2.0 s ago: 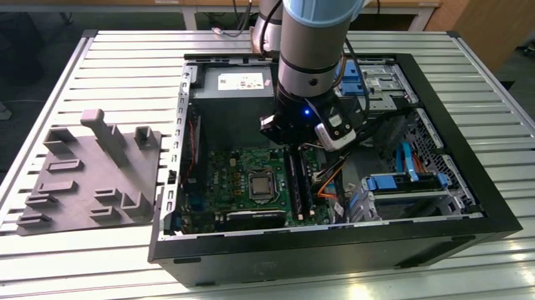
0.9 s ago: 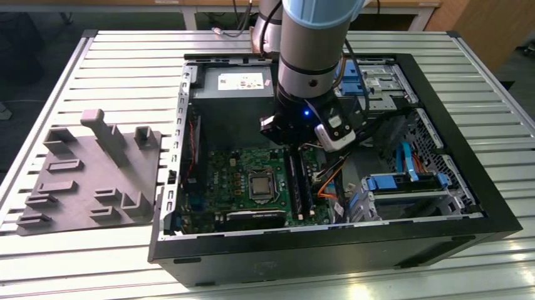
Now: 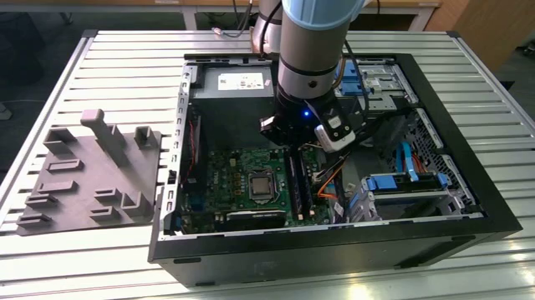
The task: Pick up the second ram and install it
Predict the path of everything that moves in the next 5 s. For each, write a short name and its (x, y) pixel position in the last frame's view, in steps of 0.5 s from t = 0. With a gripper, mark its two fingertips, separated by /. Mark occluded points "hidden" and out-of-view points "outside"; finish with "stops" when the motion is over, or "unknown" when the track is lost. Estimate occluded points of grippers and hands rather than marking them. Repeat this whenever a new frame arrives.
black robot gripper: (291, 157)/(295, 157) (291, 157)/(295, 157) (291, 157)/(295, 157) (291, 157)/(295, 157) (291, 153)/(295, 153) (292, 150)/(296, 150) (293, 147)/(297, 147) (294, 144)/(298, 144) (294, 141)/(298, 141) stops

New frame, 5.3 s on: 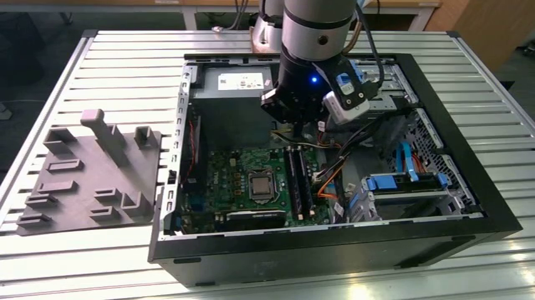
black robot gripper: (296, 137)/(300, 137) (296, 137)/(300, 137) (296, 137)/(300, 137) (296, 139)/(300, 139) (296, 141)/(301, 141) (297, 143)/(301, 143) (297, 145)/(301, 145) (297, 146)/(301, 146) stops

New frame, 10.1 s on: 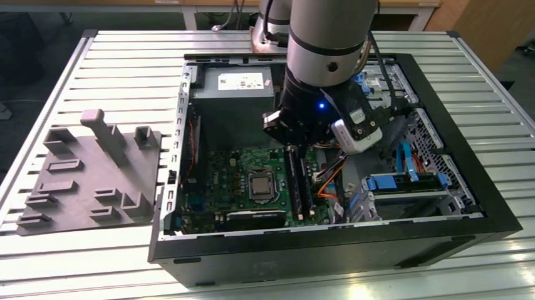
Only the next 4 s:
black robot gripper: (300, 159)/(304, 159) (300, 160)/(304, 160) (300, 162)/(305, 162) (301, 163)/(305, 163) (301, 165)/(305, 165) (301, 167)/(306, 167) (302, 169)/(306, 169) stops

